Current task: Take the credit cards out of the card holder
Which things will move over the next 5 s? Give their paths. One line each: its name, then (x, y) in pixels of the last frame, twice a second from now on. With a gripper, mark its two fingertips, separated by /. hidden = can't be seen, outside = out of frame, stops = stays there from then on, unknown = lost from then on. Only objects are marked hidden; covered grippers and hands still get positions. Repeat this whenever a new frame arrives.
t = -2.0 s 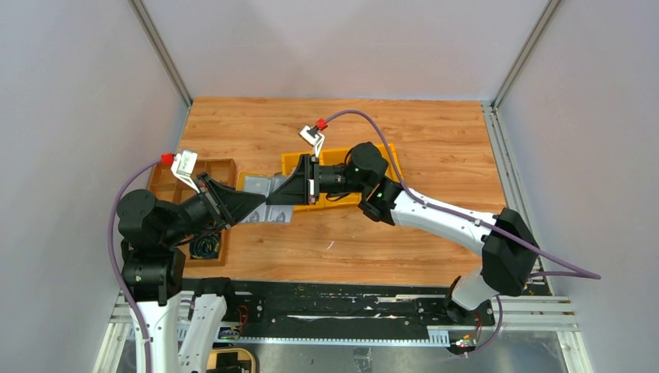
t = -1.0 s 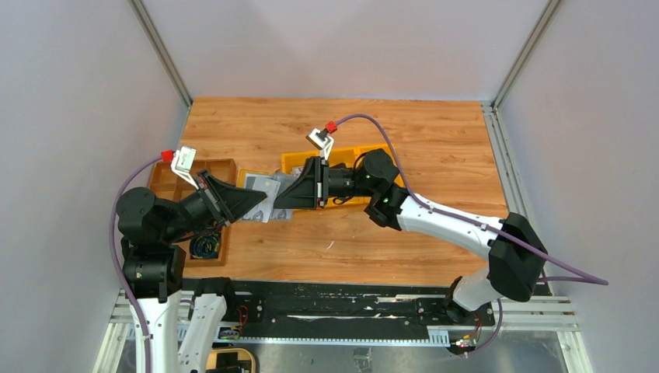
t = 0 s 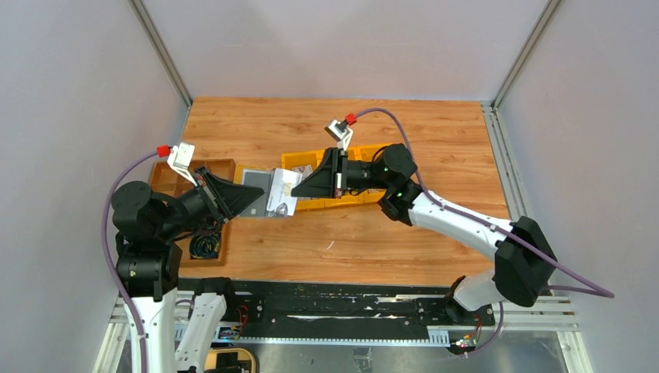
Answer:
yellow card holder with grey sleeves: (262, 192) (249, 189) (253, 199) (257, 202) (257, 194) (257, 186) (256, 178) (256, 175) (253, 175) (253, 170) (258, 175)
first white credit card: (284, 192) (305, 178) (302, 185) (302, 186) hidden hidden hidden hidden hidden hidden hidden
robot's left gripper: (262, 189)/(263, 189) (245, 184)/(245, 185) (250, 195)/(251, 195) (254, 199)/(255, 199) (257, 199)/(257, 199) (256, 176)/(256, 176) (258, 175)/(258, 175) (257, 172)/(257, 172) stops
robot's right gripper: (291, 192)/(291, 192) (310, 178)/(310, 178) (303, 179)/(303, 179) (297, 178)/(303, 177) (295, 166)/(312, 161) (295, 196)/(301, 189) (273, 188)/(276, 183) (274, 187)/(264, 183) (275, 189)/(259, 184) (276, 189)/(260, 182) (283, 190)/(264, 180)

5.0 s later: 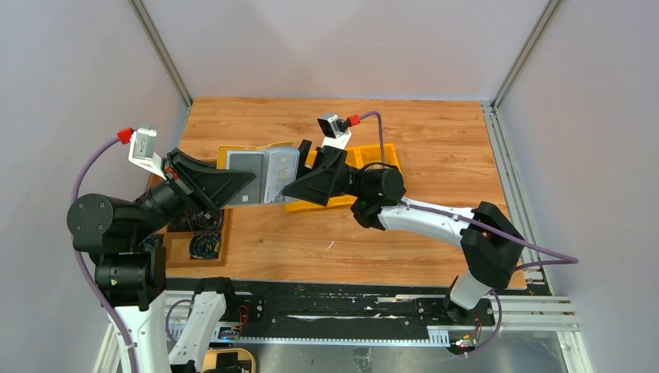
yellow card holder with grey sleeves: (258, 175) (264, 191) (271, 220) (271, 245) (269, 238) (266, 225) (263, 217) (264, 220) (270, 230) (287, 243) (289, 248)
second white credit card: (281, 175) (281, 187) (283, 210) (281, 231) (277, 223) (272, 209) (266, 200) (266, 204) (269, 215) (280, 228) (279, 235)
robot's left gripper: (253, 171)/(253, 172) (245, 177)/(250, 181) (244, 188)/(265, 212) (270, 218)/(277, 239) (272, 229)/(274, 234) (266, 207)/(269, 211) (258, 196)/(261, 198) (257, 193)/(260, 194) (250, 182)/(269, 197) (270, 213)/(278, 235) (277, 234)/(279, 243)
robot's right gripper: (283, 190)/(264, 180) (273, 194)/(270, 190) (283, 225)/(284, 218) (283, 251)/(282, 244) (276, 249)/(273, 237) (281, 225)/(277, 210) (275, 206)/(270, 198) (274, 204)/(270, 199) (275, 213)/(274, 209) (284, 233)/(283, 227) (283, 236)/(282, 230)

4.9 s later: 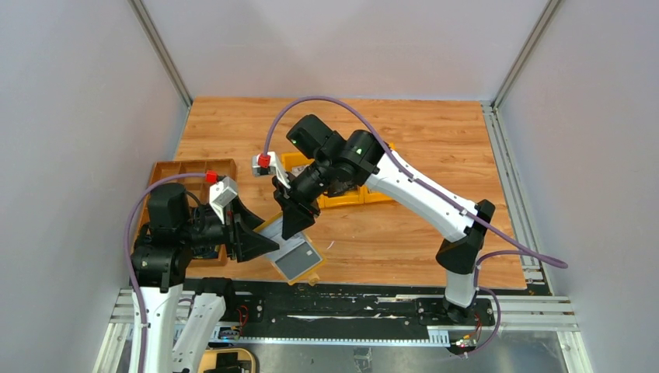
yellow card holder with grey sleeves: (288, 248) (291, 242) (290, 230) (289, 219) (290, 226) (287, 231) (279, 212) (278, 202) (280, 203) (283, 205) (285, 207)
second white credit card: (279, 236) (281, 228) (279, 217) (275, 209) (275, 221) (272, 227) (266, 211) (265, 203) (268, 203) (272, 205) (275, 205)
robot's left gripper: (277, 233)/(280, 245) (278, 232)/(280, 237) (274, 212)/(276, 216) (271, 203)/(279, 213) (281, 222)/(284, 231) (281, 227)/(283, 231) (271, 205)/(276, 208) (269, 199)/(274, 200) (274, 198)/(277, 200) (277, 199)/(280, 202) (281, 203)/(281, 205)
robot's right gripper: (282, 236)/(282, 230) (282, 237)/(280, 226) (282, 227)/(280, 220) (286, 221)/(286, 220) (287, 233)/(287, 232) (287, 236)/(288, 227) (306, 214)/(312, 193) (289, 212)/(292, 202) (282, 214)/(285, 207) (282, 214)/(282, 214) (287, 217)/(287, 217)

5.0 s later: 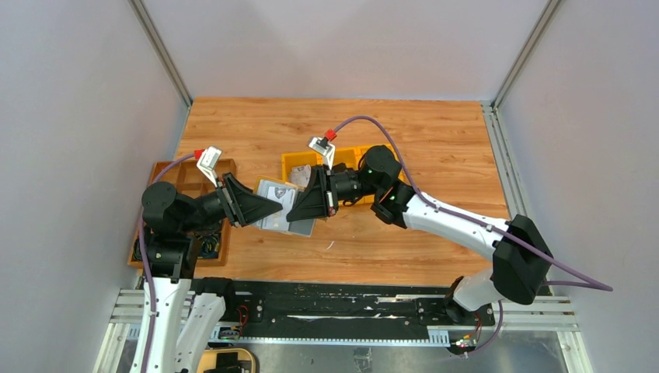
yellow card holder with grey sleeves: (285, 207) (285, 206) (282, 203) (283, 203) (284, 203) (282, 202) (282, 200) (276, 199) (267, 199) (273, 206) (276, 213)
second white credit card: (275, 205) (277, 205) (277, 204) (280, 203) (284, 203) (286, 202) (290, 200) (298, 193) (305, 184) stops
robot's left gripper: (281, 203)/(281, 205) (280, 203)/(281, 205) (278, 199)/(279, 201) (277, 198)/(279, 201) (277, 200)/(279, 202) (277, 198)/(278, 200) (275, 196)/(277, 199) (256, 182)/(261, 185) (251, 191)/(258, 193) (265, 204)/(269, 209) (266, 210)/(270, 215)
robot's right gripper: (287, 217)/(287, 217) (289, 218)/(289, 218) (286, 210)/(285, 209) (290, 208)/(290, 208) (293, 208)/(293, 208) (295, 206)/(294, 205) (299, 200)/(299, 200) (319, 185)/(319, 185) (316, 177)/(316, 177) (303, 181)/(303, 181) (295, 180)/(305, 179)

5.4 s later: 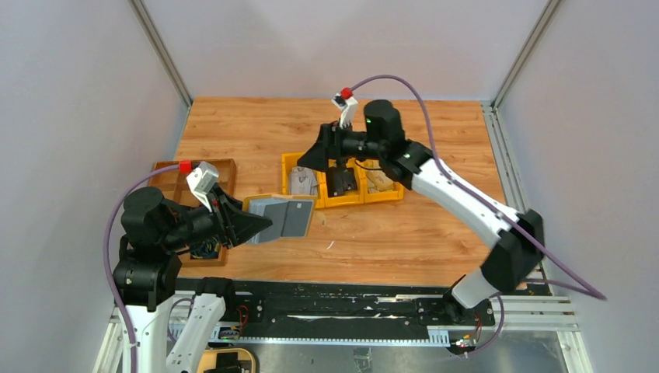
yellow card holder with grey sleeves: (279, 218) (279, 221) (278, 221) (285, 219) (278, 215) (272, 215) (270, 215) (268, 211) (264, 206) (265, 212) (267, 219)
robot's left gripper: (268, 215)/(272, 220) (270, 218)/(273, 224) (270, 217)/(273, 222) (268, 214)/(275, 225) (263, 208)/(278, 228) (260, 213)/(276, 233) (257, 210)/(275, 234) (256, 210)/(275, 230) (247, 203)/(263, 217) (243, 204)/(250, 210) (254, 211)/(259, 216)
robot's right gripper: (297, 163)/(311, 156) (302, 214)/(300, 201) (290, 220)/(290, 219) (290, 215)/(290, 215) (287, 211)/(287, 211) (277, 210)/(277, 210) (278, 210)/(278, 210) (273, 208)/(273, 208) (272, 204)/(272, 204) (274, 213)/(274, 213) (276, 219)/(276, 219)

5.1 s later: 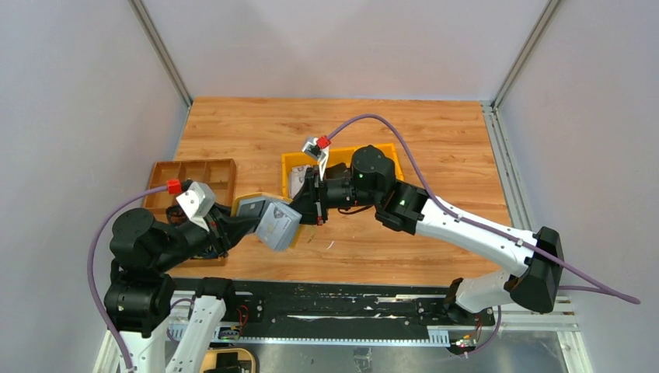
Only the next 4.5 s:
yellow card holder with grey sleeves: (268, 221) (266, 215) (271, 219) (280, 227) (287, 232) (278, 213) (274, 203) (276, 202) (275, 203) (271, 210)
robot's left gripper: (256, 214)/(259, 216) (255, 213)/(257, 215) (262, 216)/(264, 218) (270, 217)/(276, 229) (275, 224)/(276, 230) (267, 212)/(268, 213) (263, 202)/(263, 203) (265, 201)/(266, 201) (268, 196)/(271, 200) (273, 200)/(275, 203)
robot's right gripper: (277, 218)/(278, 217) (294, 200)/(301, 185) (283, 223)/(283, 205) (286, 230)/(285, 227) (297, 235)/(296, 232) (302, 197)/(305, 185) (268, 206)/(273, 197) (272, 209)/(276, 202) (271, 208)/(272, 207) (274, 219)/(274, 219)

